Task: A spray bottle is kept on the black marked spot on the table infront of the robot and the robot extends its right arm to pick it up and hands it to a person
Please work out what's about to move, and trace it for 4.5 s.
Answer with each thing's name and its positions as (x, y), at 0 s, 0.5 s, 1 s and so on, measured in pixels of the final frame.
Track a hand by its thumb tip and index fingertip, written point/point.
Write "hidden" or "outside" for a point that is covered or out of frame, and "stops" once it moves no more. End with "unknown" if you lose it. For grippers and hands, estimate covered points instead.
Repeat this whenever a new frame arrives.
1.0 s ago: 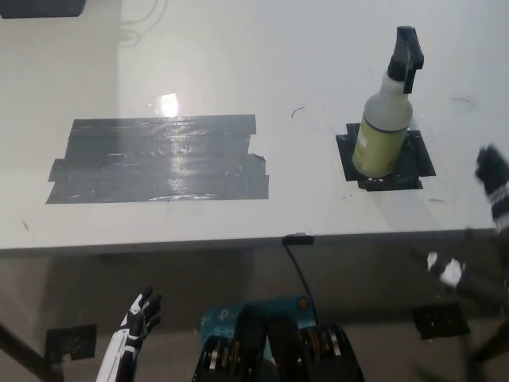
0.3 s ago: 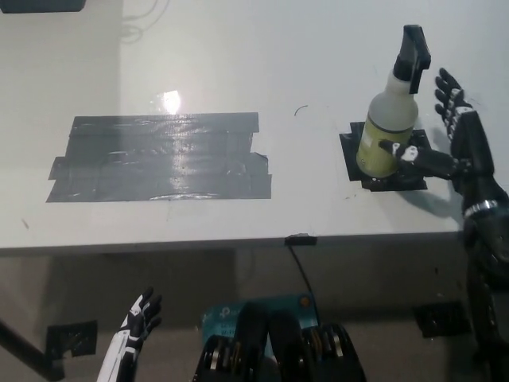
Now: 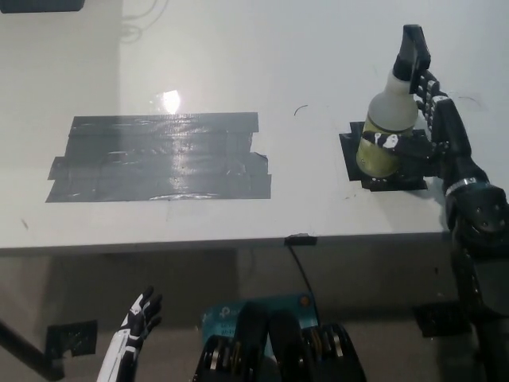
spray bottle with green label: (393, 111) (392, 111) (414, 82) (419, 54) (329, 89) (276, 107) hidden hidden hidden hidden
left robot hand: (141, 314)/(151, 287) (141, 305)/(152, 278) (142, 297)/(153, 270) (143, 301)/(154, 274) (145, 301)/(155, 274) (147, 300)/(157, 273) (148, 298)/(158, 271) (149, 299)/(160, 272) (151, 313)/(161, 287) (150, 318)/(161, 291)
right robot hand: (363, 135)/(422, 71) (357, 160)/(402, 110) (369, 103)/(417, 95) (373, 70)/(426, 66) (288, 120)/(337, 104) (247, 141)/(289, 120) (272, 147)/(301, 97) (340, 197)/(369, 109) (373, 333)/(406, 249) (355, 357)/(383, 278)

